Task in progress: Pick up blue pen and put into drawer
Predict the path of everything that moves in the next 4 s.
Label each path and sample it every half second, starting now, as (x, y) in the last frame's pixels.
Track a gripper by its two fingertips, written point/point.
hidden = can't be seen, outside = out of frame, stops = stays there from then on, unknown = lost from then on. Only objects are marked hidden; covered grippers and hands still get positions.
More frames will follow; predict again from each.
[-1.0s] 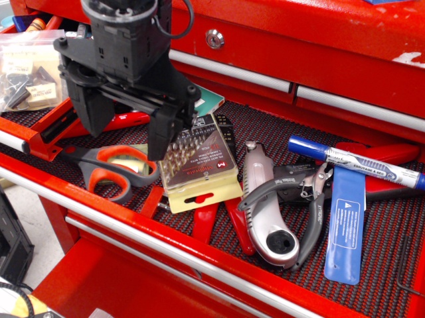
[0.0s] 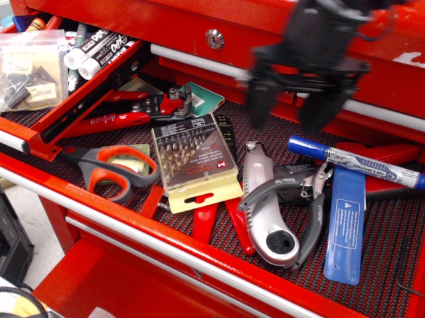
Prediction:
blue and white marker pen: (358, 162) (358, 162) (358, 162) (357, 165) (357, 167) (330, 168) (276, 124) (118, 32) (30, 3)
flat blue plastic sleeve: (346, 224) (346, 224) (346, 224) (346, 224) (349, 222) (356, 225) (361, 227) stops
gray-handled cutters: (297, 209) (297, 209) (297, 209) (297, 209) (297, 209) (293, 211) stops
black robot gripper: (257, 127)/(310, 131) (294, 145)/(346, 140) (330, 163)/(381, 150) (333, 174)/(373, 156) (342, 180)/(364, 162) (318, 176)/(337, 163) (267, 129)/(288, 123) (103, 47)/(134, 49) (15, 22)/(44, 23)

